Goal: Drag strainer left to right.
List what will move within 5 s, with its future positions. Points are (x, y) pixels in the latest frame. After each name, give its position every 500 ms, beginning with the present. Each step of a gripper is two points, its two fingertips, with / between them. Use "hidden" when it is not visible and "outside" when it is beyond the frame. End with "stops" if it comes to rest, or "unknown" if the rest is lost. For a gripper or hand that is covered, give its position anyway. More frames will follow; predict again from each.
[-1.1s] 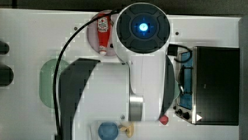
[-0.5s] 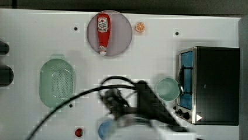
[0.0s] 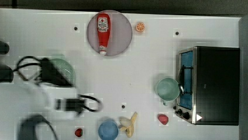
green oval strainer: (57, 83) (57, 83) (57, 83) (57, 83) (58, 85) (59, 85) (74, 85) (91, 82) (109, 80) (125, 81) (135, 83)
gripper: (76, 102)/(58, 82) (45, 110)/(35, 92) (52, 103)/(48, 85) (61, 101)/(61, 84) (69, 100)/(69, 85) (69, 95)/(70, 79) (87, 94)/(89, 79) (102, 92)/(104, 77) (122, 89)/(123, 74) (136, 90)/(138, 75) (145, 91)/(145, 76)

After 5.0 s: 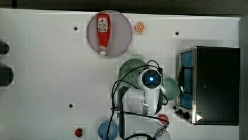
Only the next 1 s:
gripper: (144, 92)/(145, 76) (139, 94)/(133, 78) (142, 95)/(130, 75)

